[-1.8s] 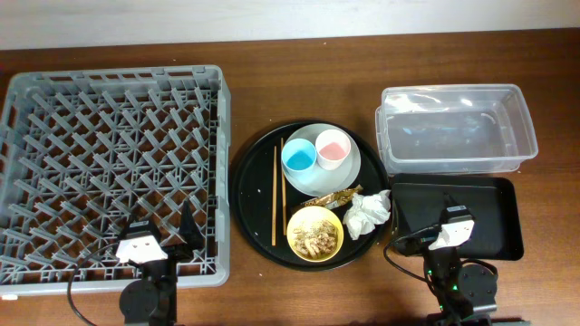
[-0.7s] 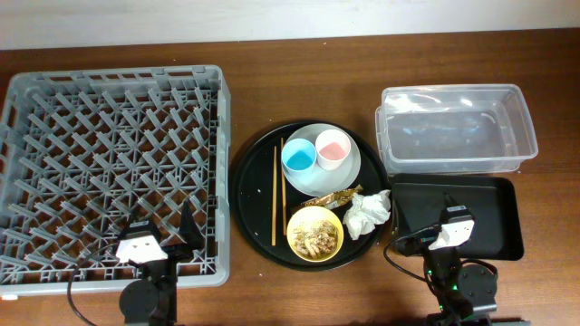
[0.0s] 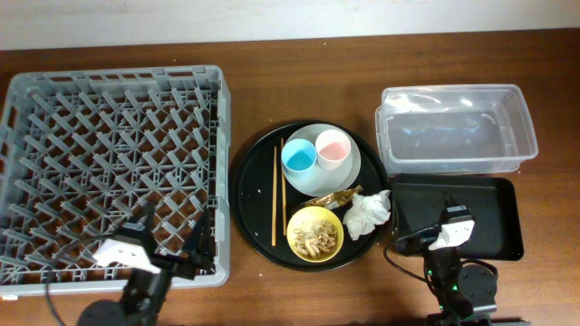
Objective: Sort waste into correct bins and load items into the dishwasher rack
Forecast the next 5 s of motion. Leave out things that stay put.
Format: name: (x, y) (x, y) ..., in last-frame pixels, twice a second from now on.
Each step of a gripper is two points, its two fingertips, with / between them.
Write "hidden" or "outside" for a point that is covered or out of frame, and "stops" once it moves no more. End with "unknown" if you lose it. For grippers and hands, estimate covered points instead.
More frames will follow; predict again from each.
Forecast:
wooden chopstick: (275, 196) (275, 196) (275, 196) (275, 196) (275, 196) (275, 198) (221, 174) hidden hidden hidden hidden
robot's left gripper: (158, 200)/(207, 208) (244, 180)/(248, 180) (263, 198)/(287, 199) (274, 195)/(279, 195) (273, 206)/(280, 206) (279, 205)/(279, 205) (223, 172)/(223, 172) (191, 170)/(211, 170) (196, 192)/(215, 188) (198, 191)/(198, 191) (181, 186)/(181, 186)

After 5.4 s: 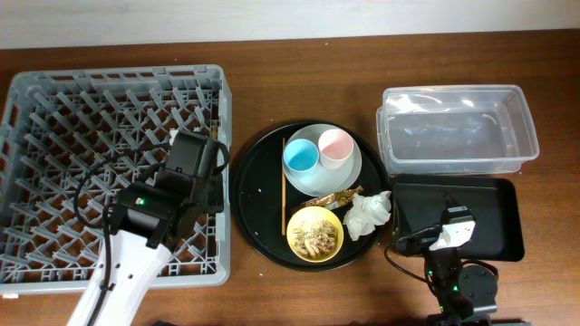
wooden chopstick: (284, 187) (284, 187) (284, 187) (284, 187) (284, 187) (284, 187) (284, 187) (284, 187) (284, 187) (283, 186) (268, 189)
pink cup: (335, 148) (335, 148) (335, 148) (335, 148) (335, 148) (335, 148) (335, 148) (335, 148) (335, 148) (338, 149) (348, 153)
robot's left gripper: (189, 186)/(205, 186) (159, 195)/(194, 190) (180, 196)/(201, 194) (191, 203)/(192, 203) (180, 176)/(180, 176) (190, 172)/(190, 172) (205, 178)/(240, 178) (275, 200)/(287, 201) (278, 202)/(290, 202) (281, 204)/(281, 204) (239, 184)/(256, 186)

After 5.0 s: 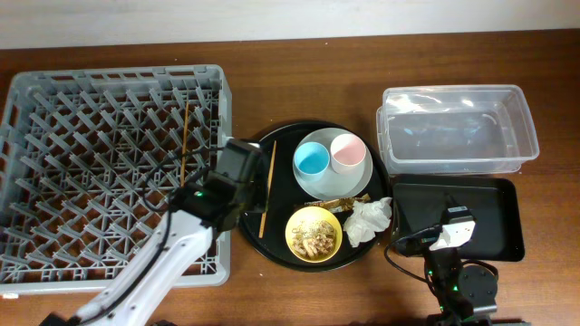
wooden chopstick: (268, 189) (262, 180) (249, 156) (237, 166) (225, 176) (213, 186) stops
crumpled white napkin: (367, 221) (367, 222) (365, 225) (365, 225) (365, 225) (365, 225) (365, 225) (391, 193) (440, 144) (448, 149) (448, 149)
yellow bowl: (314, 235) (313, 235) (311, 235) (311, 235) (311, 235) (311, 235) (311, 235) (311, 235) (311, 235) (297, 232) (276, 227)
food scraps: (314, 239) (313, 239) (311, 239) (311, 239) (311, 239) (311, 239) (311, 239) (311, 239) (311, 239) (297, 237) (277, 233)
robot's left gripper: (239, 184)/(256, 186) (263, 196)/(276, 198) (250, 169)/(250, 169) (204, 175)/(204, 175) (190, 167)/(222, 169) (152, 203)/(207, 202) (152, 221)/(206, 220) stops
robot's right gripper: (396, 200)/(442, 194) (396, 200)/(442, 194) (396, 200)/(442, 194) (396, 200)/(442, 194) (396, 200)/(442, 194) (401, 216)/(449, 205) (356, 221)/(386, 221) (365, 233)/(365, 233) (431, 122)/(475, 138) (327, 240)/(328, 239) (325, 214)/(343, 197)

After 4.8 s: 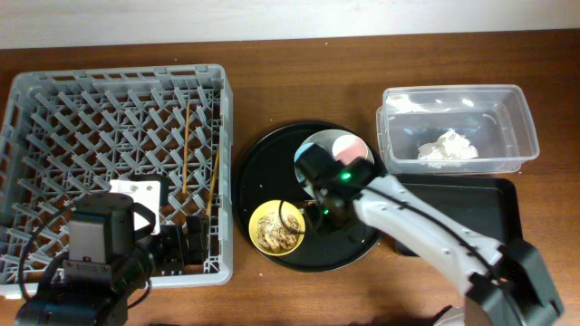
gold foil wrapper: (333, 208) (333, 216) (338, 216) (428, 121) (424, 138) stops
yellow bowl: (276, 227) (276, 227) (276, 227) (276, 227) (276, 227) (282, 229) hidden hidden hidden (328, 213) (444, 191)
food scraps: (277, 233) (277, 233) (277, 233) (277, 233) (277, 233) (283, 234) hidden hidden hidden hidden (453, 203)
robot's right gripper: (317, 231)/(326, 227) (326, 217)/(340, 200) (342, 217)/(342, 217) (424, 120)/(424, 120) (315, 192)/(316, 192) (304, 225)/(304, 225) (277, 232)/(311, 214) (277, 240)/(293, 232) (288, 243)/(289, 242) (309, 232)/(309, 232) (430, 180)/(430, 180)

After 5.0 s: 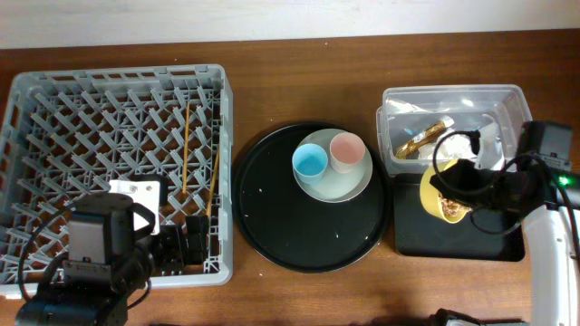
yellow bowl: (444, 191) (440, 202) (438, 193) (423, 191) (368, 211) (325, 232) (307, 241) stops
food scraps: (453, 203) (449, 224) (440, 222) stops
blue cup: (310, 162) (310, 162) (310, 162) (310, 162) (310, 162) hidden hidden (290, 136) (306, 142) (279, 168) (270, 174)
robot's left gripper: (151, 221)/(206, 220) (151, 221)/(206, 220) (151, 221)/(206, 220) (151, 221)/(206, 220) (151, 221)/(206, 220) (151, 221)/(206, 220) (151, 221)/(206, 220) (151, 221)/(206, 220) (150, 202)/(205, 201) (266, 161)/(280, 197) (278, 175)/(280, 202)
robot's right gripper: (430, 180)/(430, 180) (448, 190)/(448, 190) (452, 181)/(452, 181) (452, 171)/(452, 171) (296, 236)/(296, 236) (266, 208)/(290, 190) (291, 163)/(304, 156) (284, 162)/(284, 162) (322, 144)/(322, 144) (303, 173)/(303, 173) (295, 184)/(295, 184)

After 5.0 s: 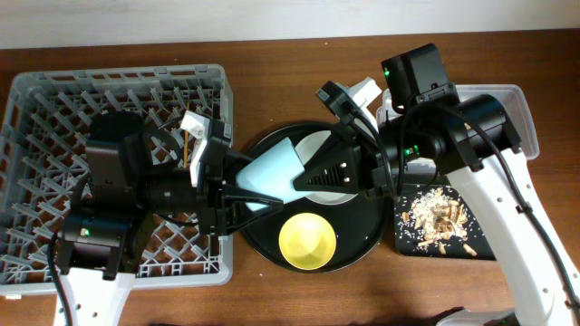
blue cup: (270, 174) (272, 171) (265, 159) (195, 105) (190, 102) (206, 114) (206, 114) (206, 114) (206, 114) (206, 114) hidden
pink cup: hidden hidden hidden (345, 154) (345, 154) (345, 154) (345, 154) (347, 145) (303, 137) (279, 141) (277, 139)
robot's left gripper: (278, 175)/(280, 202) (269, 172)/(277, 193) (266, 165)/(276, 186) (155, 107)/(181, 99) (181, 118)/(206, 113) (161, 101)/(203, 93) (162, 155)/(210, 146) (162, 155)/(210, 146) (251, 125)/(257, 150) (294, 143)/(287, 170) (284, 143)/(281, 160)
robot's right gripper: (295, 184)/(295, 184) (300, 149)/(302, 145) (296, 179)/(296, 179) (342, 161)/(343, 160) (341, 163)/(342, 163) (334, 163)/(349, 157) (329, 153)/(336, 151) (329, 145)/(329, 145) (313, 150)/(313, 150) (291, 157)/(291, 157) (312, 136)/(314, 125)

